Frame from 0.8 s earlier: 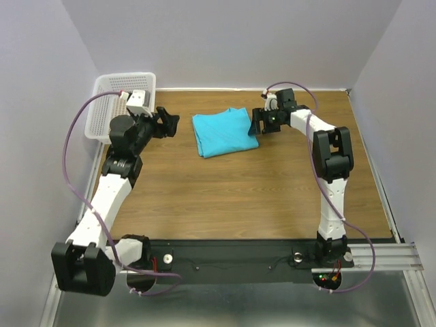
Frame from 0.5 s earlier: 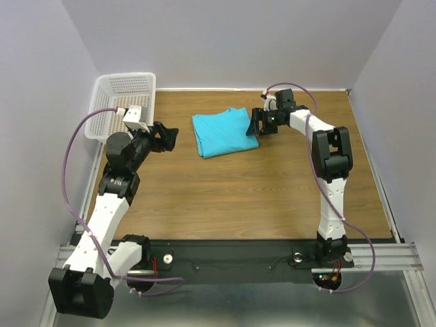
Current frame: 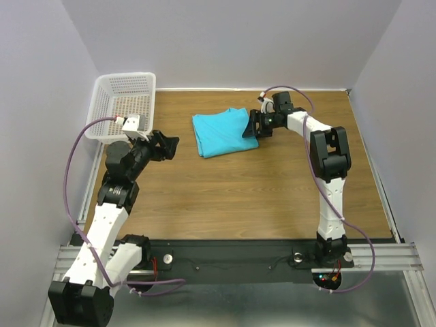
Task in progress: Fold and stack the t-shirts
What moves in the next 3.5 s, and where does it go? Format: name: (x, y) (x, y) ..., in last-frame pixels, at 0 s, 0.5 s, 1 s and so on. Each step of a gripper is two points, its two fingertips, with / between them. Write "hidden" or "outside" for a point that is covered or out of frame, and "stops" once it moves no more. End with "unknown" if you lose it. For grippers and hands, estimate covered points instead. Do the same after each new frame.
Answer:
folded turquoise t-shirt: (224, 133) (224, 133) (257, 127) (304, 123) (318, 122) stops
robot's left gripper: (161, 136)/(178, 137) (160, 138)/(177, 140) (162, 140)/(179, 142) (166, 146)/(182, 148) (168, 145)/(183, 148) (163, 142)/(182, 143) (146, 138)/(168, 136) (134, 144)/(158, 142)
robot's right gripper: (242, 137)/(252, 138) (248, 140)/(248, 140) (279, 134)/(279, 134) (331, 134)/(331, 134) (341, 127)/(345, 127) (343, 119)/(360, 118) (339, 129)/(363, 125) (337, 141)/(362, 145)

